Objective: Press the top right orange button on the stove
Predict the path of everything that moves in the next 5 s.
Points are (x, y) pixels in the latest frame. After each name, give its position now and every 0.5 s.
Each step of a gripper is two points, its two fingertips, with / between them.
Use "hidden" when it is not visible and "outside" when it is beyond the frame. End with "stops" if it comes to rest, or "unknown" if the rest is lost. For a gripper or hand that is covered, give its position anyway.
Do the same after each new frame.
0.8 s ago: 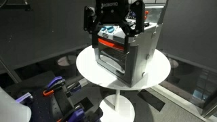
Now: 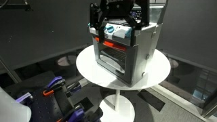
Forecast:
black robot gripper: (102, 43)/(132, 46) (117, 30)/(145, 28) (130, 19)/(155, 14) (137, 17)/(160, 11) (140, 17)/(162, 11) (142, 16)/(163, 11) (144, 15)/(164, 10) (144, 15)/(164, 10) (144, 15)/(164, 10) stops

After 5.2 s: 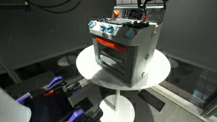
black robot gripper: (146, 14)/(165, 9) (145, 16)/(164, 10) (146, 16)/(165, 10) (147, 15)/(166, 10) (149, 15)/(168, 9) (145, 16)/(166, 11) (141, 15)/(162, 11) (134, 11)/(157, 6) (123, 8)/(146, 4) (114, 8)/(136, 6) (112, 9)/(133, 8)

